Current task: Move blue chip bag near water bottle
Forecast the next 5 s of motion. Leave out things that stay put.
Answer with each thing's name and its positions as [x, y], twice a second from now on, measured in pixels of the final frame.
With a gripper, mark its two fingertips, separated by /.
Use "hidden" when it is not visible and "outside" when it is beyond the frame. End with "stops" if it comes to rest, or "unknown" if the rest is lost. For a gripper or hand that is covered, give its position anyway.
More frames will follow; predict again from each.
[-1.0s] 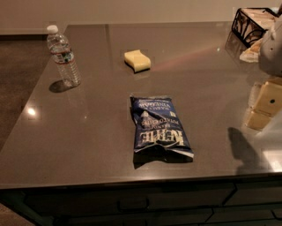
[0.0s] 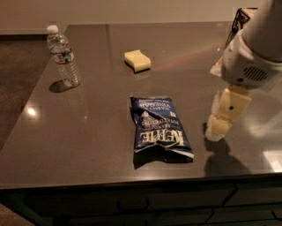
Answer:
blue chip bag: [159, 126] [159, 126] [159, 126] [159, 126] [159, 126] [159, 126] [159, 126] [157, 123] [155, 121] stops
robot gripper: [212, 139]/[209, 128] [180, 147]/[181, 131] [156, 150]/[166, 131] [139, 149]/[160, 129] [132, 144]/[164, 125] [131, 142]/[168, 123] [132, 141]/[171, 122] [140, 137]/[165, 123] [147, 131]/[158, 123] stops

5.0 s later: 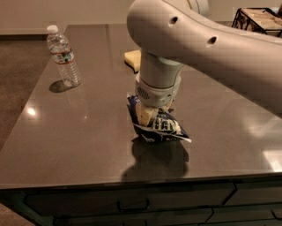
blue chip bag: [155, 120] [155, 120] [155, 119] [156, 117] [158, 111] [160, 100] [156, 86] [145, 77] [126, 74] [112, 79] [103, 84]
robot gripper: [148, 129]/[157, 122] [148, 129]/[157, 122] [148, 129]/[157, 122] [148, 127]/[158, 120] [151, 119]/[160, 113] [152, 107]/[161, 101] [148, 93]/[158, 87] [138, 85]/[147, 78] [119, 80]/[127, 73] [107, 85]/[113, 78] [98, 90]/[104, 82]

